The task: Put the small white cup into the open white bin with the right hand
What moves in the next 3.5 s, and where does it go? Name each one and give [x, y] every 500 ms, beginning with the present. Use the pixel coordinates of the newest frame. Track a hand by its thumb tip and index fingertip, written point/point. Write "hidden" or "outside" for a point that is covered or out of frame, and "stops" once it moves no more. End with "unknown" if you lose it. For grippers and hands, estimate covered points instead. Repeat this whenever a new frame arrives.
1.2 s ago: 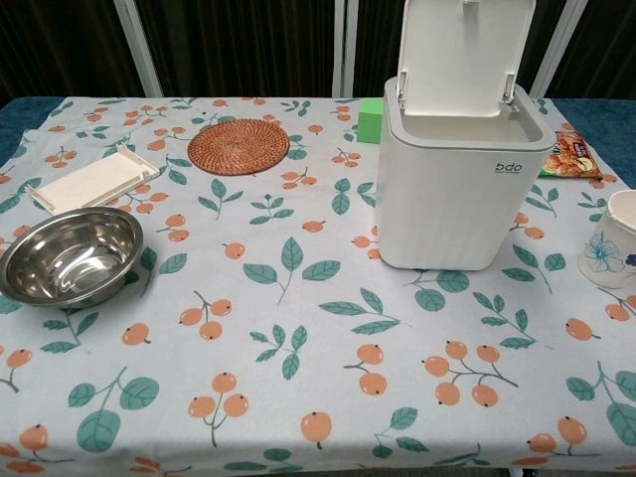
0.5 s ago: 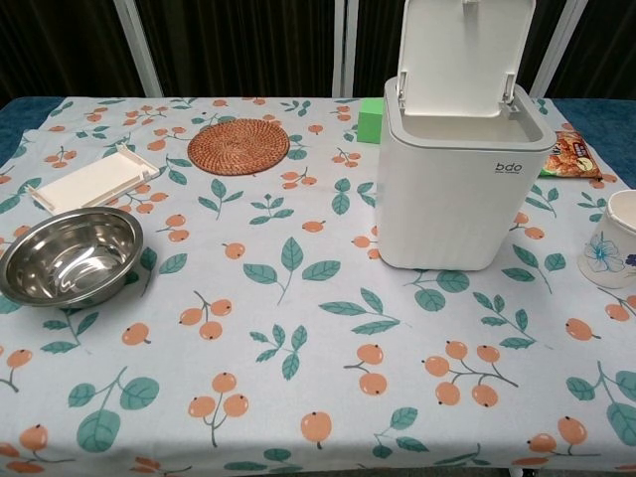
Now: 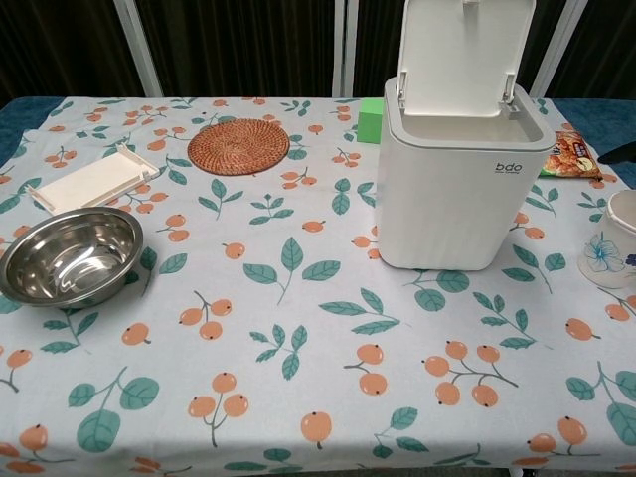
small white floral cup: [618, 240] [618, 240] [630, 151] [588, 59] [523, 44] hidden hidden hidden
right hand: [634, 224]/[599, 160] [627, 261]/[593, 203] outside outside [537, 67]/[545, 36] [565, 88]/[598, 58] outside outside

